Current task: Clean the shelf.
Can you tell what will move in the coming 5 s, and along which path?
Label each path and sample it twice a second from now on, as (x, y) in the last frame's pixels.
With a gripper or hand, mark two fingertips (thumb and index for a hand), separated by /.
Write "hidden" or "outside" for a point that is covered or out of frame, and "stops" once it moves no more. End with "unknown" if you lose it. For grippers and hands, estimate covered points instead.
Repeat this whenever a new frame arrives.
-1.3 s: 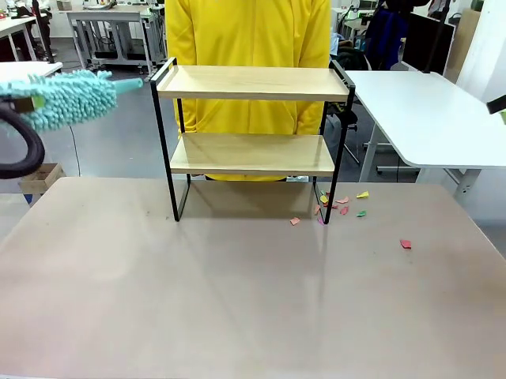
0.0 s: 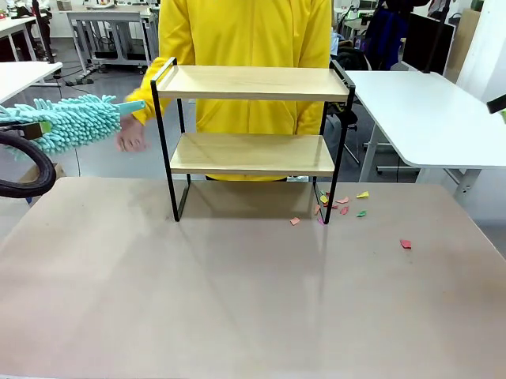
turquoise microfiber duster: (68, 124) (70, 123) (70, 123) (77, 124) (81, 123) (84, 122) (88, 124) (91, 132) (95, 141) hidden hidden
human hand: (148, 145)/(136, 152) (122, 109)/(127, 125) (116, 101)/(124, 119) (120, 102)/(127, 119) (125, 102)/(132, 119) (130, 101)/(137, 118) (130, 102)/(134, 116) (124, 108)/(120, 113) (117, 113)/(105, 110) outside outside
robot's left gripper: (50, 126)/(44, 125) (50, 126)/(44, 125) (55, 126)/(37, 124) (46, 116)/(24, 115) outside outside stops

